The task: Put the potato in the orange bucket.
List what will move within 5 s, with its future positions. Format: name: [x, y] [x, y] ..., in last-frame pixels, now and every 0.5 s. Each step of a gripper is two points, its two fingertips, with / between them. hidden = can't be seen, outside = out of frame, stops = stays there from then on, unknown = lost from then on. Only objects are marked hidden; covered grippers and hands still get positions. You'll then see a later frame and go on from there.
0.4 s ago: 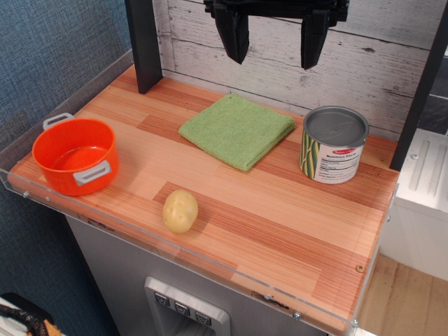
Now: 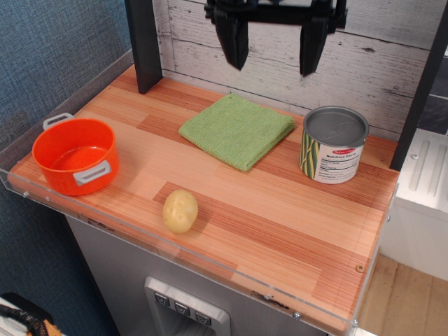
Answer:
yellow potato: [180, 211] [180, 211] [180, 211] [180, 211] [176, 211] [172, 210] [155, 160] [127, 154] [99, 148] [78, 149] [88, 152]
black robot gripper: [238, 69]/[306, 76] [199, 119]/[262, 123] [160, 168]/[219, 170] [145, 202]/[202, 203] [143, 219]/[198, 222] [151, 224]/[193, 225] [136, 178]/[179, 176] [109, 172]/[151, 168] [82, 167]/[123, 159] [58, 163]/[101, 153] [49, 158]/[102, 146]

